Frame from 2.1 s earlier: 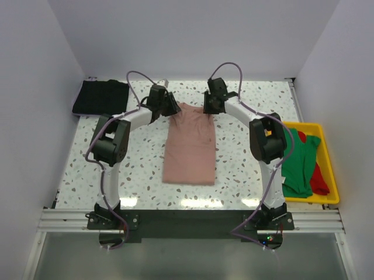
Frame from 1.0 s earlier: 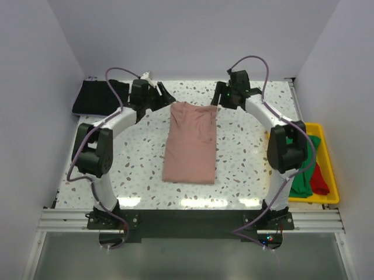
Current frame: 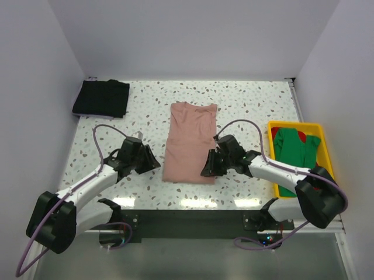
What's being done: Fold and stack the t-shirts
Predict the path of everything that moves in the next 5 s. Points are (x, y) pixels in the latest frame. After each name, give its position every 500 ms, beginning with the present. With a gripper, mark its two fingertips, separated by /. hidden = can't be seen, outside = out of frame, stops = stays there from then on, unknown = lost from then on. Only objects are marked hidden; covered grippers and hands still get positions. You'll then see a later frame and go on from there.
pink t-shirt: (191, 144) (191, 144) (191, 144) (191, 144) (191, 144) (191, 148) (194, 155) (195, 152) (195, 143) (195, 135) (196, 132)
robot's left gripper: (153, 168)/(160, 165) (153, 175)/(162, 171) (158, 178)/(165, 176) (161, 178)/(167, 176) (166, 179)/(168, 178) (168, 183)/(168, 183) (169, 191)/(169, 191) (174, 173)/(174, 173) (175, 143)/(175, 143) (175, 116)/(175, 116) (172, 111)/(176, 105)
robot's right gripper: (201, 173)/(204, 174) (207, 184)/(210, 185) (210, 185)/(218, 187) (209, 182)/(216, 186) (210, 182)/(213, 184) (213, 184)/(213, 184) (220, 191)/(220, 191) (221, 181)/(221, 181) (214, 148)/(214, 148) (214, 116)/(214, 116) (213, 109)/(217, 113)

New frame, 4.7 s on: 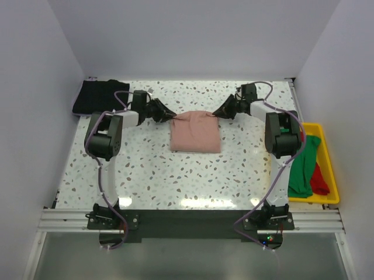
robot's left gripper: (174, 116)/(176, 114) (167, 108)/(171, 103) (173, 111)/(175, 110) (171, 113)/(174, 112) (174, 110)/(174, 110) (169, 106)/(169, 106) (166, 105)/(172, 102) (170, 117)/(174, 116) (171, 126)/(174, 125) stops
robot's right gripper: (213, 114)/(213, 115) (218, 105)/(223, 111) (208, 110)/(216, 112) (211, 114)/(218, 115) (215, 113)/(215, 113) (220, 111)/(220, 111) (217, 106)/(221, 107) (210, 100)/(215, 101) (208, 108)/(212, 108) (211, 106)/(211, 106) (213, 107)/(216, 107)

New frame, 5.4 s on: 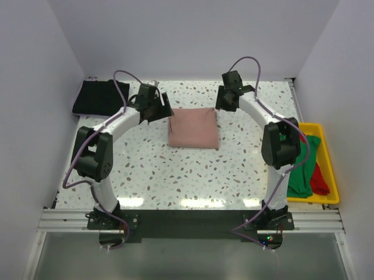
pink t-shirt: (193, 128) (193, 128) (195, 128) (187, 124) (162, 113) (136, 102) (122, 94) (114, 88) (111, 84) (104, 84) (97, 90)
robot's left gripper: (161, 118)/(173, 114) (165, 128)/(178, 125) (170, 126)/(181, 123) (178, 124)/(179, 124) (144, 105)/(145, 105) (121, 89)/(122, 89) (106, 75)/(107, 75) (108, 70)/(108, 71) (103, 65)/(103, 65) (94, 70)/(95, 70) (82, 74)/(101, 76)
robot's right gripper: (218, 108)/(226, 110) (213, 127)/(218, 127) (214, 128)/(219, 129) (212, 126)/(218, 127) (204, 131)/(211, 132) (198, 147)/(204, 147) (198, 147)/(204, 147) (198, 148)/(203, 148) (198, 148)/(203, 148) (198, 151)/(202, 151) (197, 152)/(201, 151)

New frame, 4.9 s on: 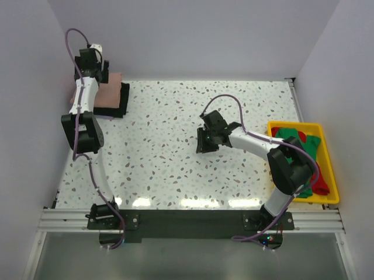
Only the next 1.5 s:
robot's left gripper: (82, 76)/(101, 78) (89, 82)/(108, 79) (118, 109)/(137, 103) (160, 136)/(178, 139)
robot's right gripper: (197, 152)/(201, 152) (197, 152)/(201, 152) (203, 150)/(208, 149) (218, 147)/(224, 147)

